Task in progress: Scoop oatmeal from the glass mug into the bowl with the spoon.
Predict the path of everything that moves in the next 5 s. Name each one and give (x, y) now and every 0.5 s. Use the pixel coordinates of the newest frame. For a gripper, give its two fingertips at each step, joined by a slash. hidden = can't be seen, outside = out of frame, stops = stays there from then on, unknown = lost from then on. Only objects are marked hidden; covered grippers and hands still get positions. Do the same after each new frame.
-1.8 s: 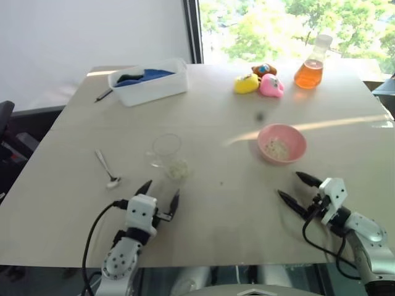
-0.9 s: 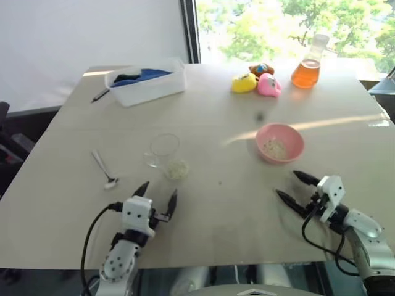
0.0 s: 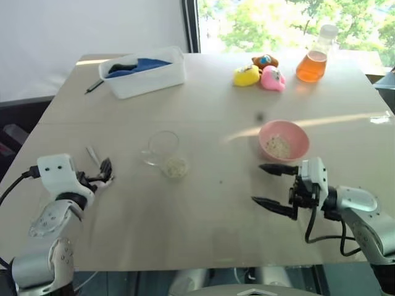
metal spoon: (99, 169) (99, 169) (91, 170) (84, 171) (87, 149) (152, 165) (216, 181) (215, 180) (217, 181) (217, 184) (216, 191)
left gripper: (73, 165)/(109, 158) (80, 171)/(110, 170) (82, 173)/(99, 172) (85, 175)/(88, 174) (89, 153)/(93, 153) (152, 167)/(155, 169) (214, 181)/(217, 184) (215, 180)/(218, 183) (217, 182)/(220, 185) (218, 185)/(221, 188) (216, 192)/(218, 195)
right gripper: (251, 197)/(259, 166) (244, 203)/(250, 166) (245, 201)/(251, 164) (245, 199)/(251, 162) (243, 183)/(250, 153) (232, 170)/(239, 149) (220, 157)/(228, 146) (219, 155)/(223, 148) (221, 153)/(223, 150) (219, 160)/(223, 152) (215, 163)/(217, 150)

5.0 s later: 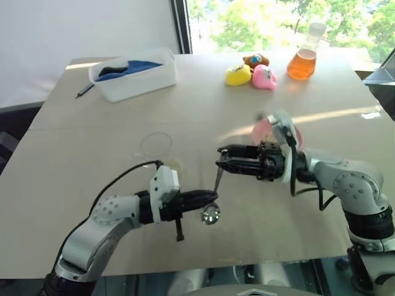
metal spoon: (216, 191) (216, 195) (216, 197) (217, 197) (215, 195) (218, 191) (232, 179) (243, 156) (245, 141) (245, 135) (244, 134)
left gripper: (216, 192)/(218, 195) (216, 196)/(218, 200) (216, 199)/(219, 202) (216, 199)/(219, 203) (214, 196)/(216, 199) (208, 184)/(213, 195) (194, 168)/(207, 186) (148, 174)/(170, 185) (118, 168)/(142, 175) (114, 157)/(136, 163) (126, 144)/(144, 155)
right gripper: (215, 163)/(217, 150) (209, 178)/(208, 162) (210, 183)/(208, 166) (211, 179)/(210, 171) (213, 174)/(212, 170) (217, 170)/(216, 166) (235, 154)/(235, 152) (257, 128)/(257, 126) (262, 114)/(262, 113) (263, 108)/(263, 107) (263, 108)/(263, 107)

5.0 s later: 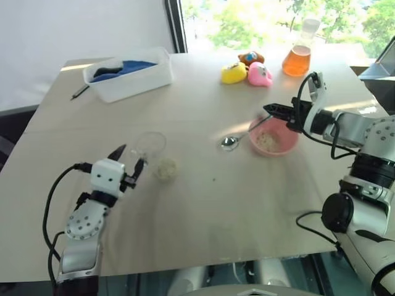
metal spoon: (244, 134) (243, 135) (242, 132) (233, 112) (223, 109) (216, 124) (211, 134) (213, 133) (224, 121) (234, 113) (239, 108)
glass mug: (159, 156) (159, 156) (165, 154) (186, 145) (200, 140) (204, 139) (206, 138) (206, 139) (207, 139) (211, 137) (216, 133)
left gripper: (126, 144)/(144, 155) (132, 140)/(148, 148) (143, 137)/(151, 143) (170, 127)/(173, 131) (188, 119)/(190, 123) (193, 116)/(195, 120) (197, 115)/(199, 118) (198, 114)/(200, 118) (198, 113)/(200, 117) (200, 111)/(203, 114) (204, 108)/(206, 111)
right gripper: (263, 108)/(263, 107) (262, 109)/(262, 108) (260, 105)/(260, 104) (253, 77)/(254, 76) (237, 74)/(237, 73) (217, 97)/(218, 94) (210, 109)/(212, 106) (218, 105)/(219, 103) (235, 90)/(235, 88) (250, 83)/(251, 81) (260, 79)/(261, 77)

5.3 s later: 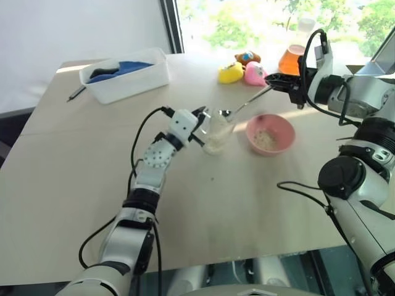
metal spoon: (241, 107) (239, 102) (241, 99) (257, 91) (281, 100) (289, 114) (288, 117) (272, 94) (252, 78) (236, 113) (222, 134)
right gripper: (264, 79)/(265, 77) (265, 75)/(267, 73) (270, 73)/(272, 72) (288, 72)/(289, 69) (314, 86)/(315, 83) (319, 98)/(320, 95) (308, 90)/(309, 88) (290, 60)/(291, 58) (272, 36)/(274, 34) (254, 64)/(258, 61) (247, 66)/(254, 62)

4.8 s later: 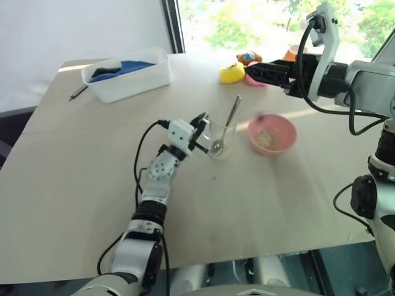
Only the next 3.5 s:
metal spoon: (223, 133) (221, 135) (221, 137) stops
left gripper: (205, 113)/(208, 117) (203, 115)/(206, 118) (201, 116)/(206, 120) (199, 117)/(206, 124) (197, 119)/(206, 127) (192, 125)/(203, 134) (173, 152)/(184, 160) (159, 183)/(183, 198)
right gripper: (244, 70)/(252, 66) (251, 60)/(258, 57) (253, 57)/(260, 54) (252, 57)/(259, 54) (252, 57)/(258, 54) (257, 57)/(264, 54) (304, 134)/(323, 123) (300, 187)/(316, 173)

